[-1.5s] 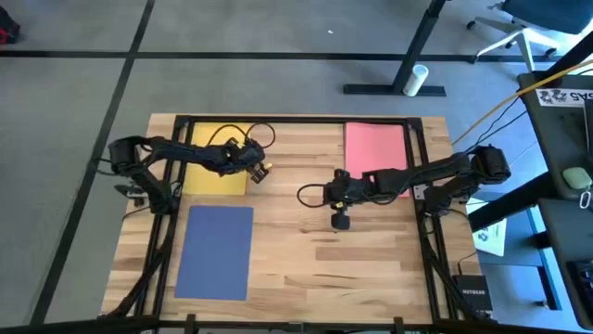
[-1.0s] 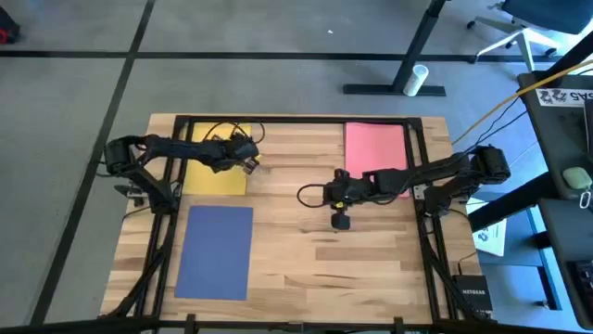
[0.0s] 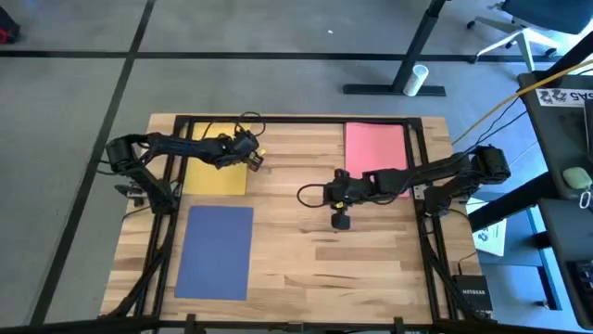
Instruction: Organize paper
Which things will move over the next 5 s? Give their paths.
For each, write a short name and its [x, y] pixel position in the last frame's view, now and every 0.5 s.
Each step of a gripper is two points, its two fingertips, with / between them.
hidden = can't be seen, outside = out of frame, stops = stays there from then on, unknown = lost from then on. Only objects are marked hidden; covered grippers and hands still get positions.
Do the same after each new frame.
pink paper sheet: [376, 159] [376, 159] [376, 159] [376, 159] [376, 159] [362, 164] [347, 169] [341, 171] [341, 171] [335, 170] [327, 166]
left gripper: [252, 158]/[252, 156] [269, 169]/[269, 167] [286, 180]/[286, 178] [284, 182]/[284, 180] [285, 187]/[285, 186] stops
right gripper: [335, 208]/[335, 186] [344, 207]/[346, 185] [353, 206]/[357, 184] [352, 202]/[358, 183] [352, 202]/[358, 183] [339, 200]/[343, 184] [326, 197]/[329, 185] [326, 196]/[330, 183] [331, 192]/[336, 179] [325, 188]/[330, 177] [310, 177]/[315, 166]

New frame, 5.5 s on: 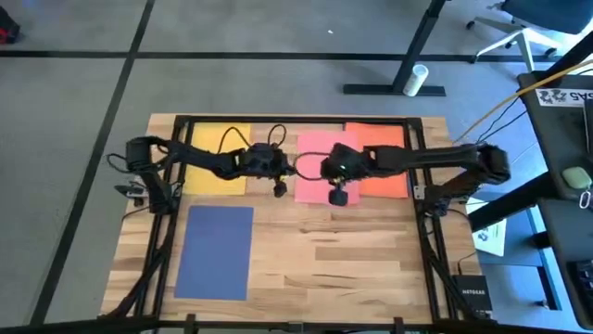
pink paper sheet: [327, 166] [326, 165] [322, 165] [315, 163] [307, 162] [302, 161] [300, 161] [297, 160] stops
left gripper: [296, 173]/[296, 171] [304, 178]/[305, 167] [307, 181]/[309, 164] [304, 183]/[304, 164] [301, 184]/[300, 163] [299, 185]/[297, 164] [297, 186]/[294, 166] [296, 186]/[293, 165] stops
right gripper: [327, 182]/[330, 168] [342, 185]/[345, 171] [350, 187]/[355, 173] stops

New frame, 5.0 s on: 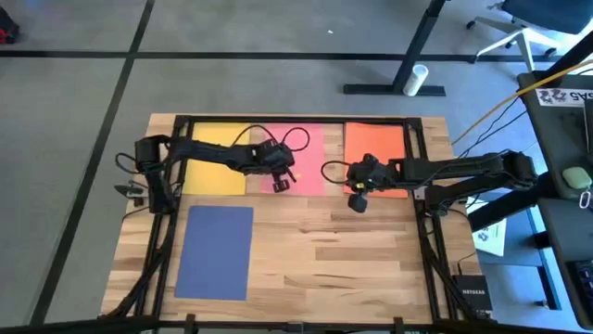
orange paper sheet: [375, 159] [375, 159] [375, 159] [375, 159] [375, 159] [374, 160] [372, 162] [372, 163] [372, 163] [372, 164] [365, 172]
left gripper: [296, 182]/[294, 162] [299, 195]/[302, 179] [294, 199]/[297, 186] [294, 199]/[298, 186] [295, 199]/[298, 186] [295, 199]/[298, 187] [295, 199]/[298, 189] [296, 198]/[298, 192] stops
right gripper: [350, 187]/[355, 173] [351, 195]/[355, 178] [350, 198]/[355, 181] [350, 198]/[355, 181] [350, 199]/[355, 182] [348, 200]/[351, 185] [345, 204]/[348, 189] [348, 206]/[352, 188] [347, 206]/[351, 188] [346, 207]/[350, 189] [338, 224]/[342, 204]

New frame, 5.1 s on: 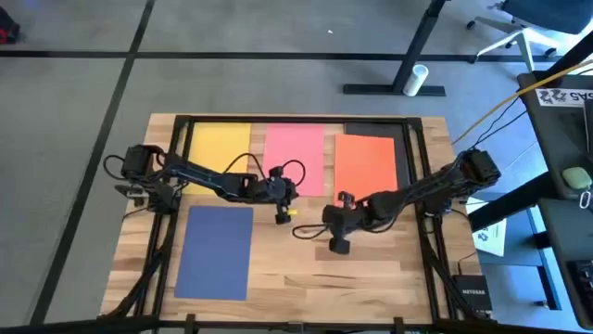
orange paper sheet: [365, 173] [365, 173] [361, 178] [357, 184] [354, 189] [345, 211] [343, 226] [340, 236] [336, 246] stops
left gripper: [296, 199]/[298, 195] [297, 196]/[299, 193] [294, 188]/[295, 186] [289, 182]/[289, 180] [286, 183]/[286, 181] [286, 183]/[286, 181] [286, 185]/[286, 184] [287, 199]/[287, 197] [288, 213]/[288, 211] [293, 222]/[294, 220] [295, 224]/[296, 222]
right gripper: [337, 227]/[341, 207] [346, 220]/[352, 201] [341, 223]/[347, 207] [342, 227]/[348, 211] [354, 226]/[362, 211] [345, 243]/[349, 231] [344, 253]/[351, 240] [343, 248]/[348, 236] [342, 243]/[346, 232] [365, 249]/[369, 238] [365, 266]/[370, 255]

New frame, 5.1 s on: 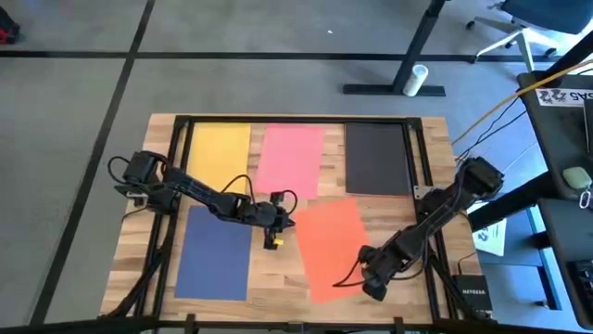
orange paper sheet: [335, 248] [319, 246] [308, 246] [305, 249] [302, 251] stops
left gripper: [295, 225]/[296, 223] [297, 234]/[298, 231] [295, 242]/[296, 239] [286, 248]/[288, 245] [278, 254]/[279, 252] [274, 256]/[275, 254] [272, 255]/[274, 252] [284, 219]/[285, 216] [289, 201]/[290, 199] [290, 197]/[291, 194] [291, 194]/[292, 191]
right gripper: [364, 270]/[369, 259] [352, 266]/[357, 256] [345, 263]/[350, 253] [345, 260]/[351, 250] [345, 258]/[352, 247] [344, 255]/[352, 243] [344, 252]/[353, 239] [351, 225]/[360, 209] [354, 211]/[362, 194] [353, 207]/[362, 190] [352, 204]/[360, 188]

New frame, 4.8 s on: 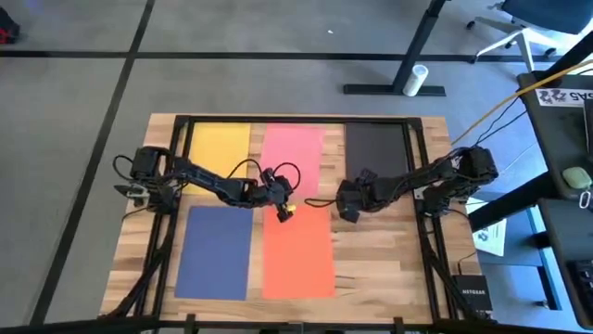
black paper sheet: [376, 158] [375, 160] [373, 162] [373, 164] [372, 168] [371, 202] [364, 222] [365, 222] [365, 224] [375, 246] [385, 258]
right gripper: [353, 204]/[361, 187] [351, 204]/[359, 189] [350, 204]/[356, 190] [349, 205]/[355, 191] [350, 210]/[356, 196] [352, 237]/[357, 225] [346, 250]/[351, 239] [354, 243]/[360, 232] [356, 241]/[362, 232] [363, 260]/[369, 250] [373, 270]/[379, 261]

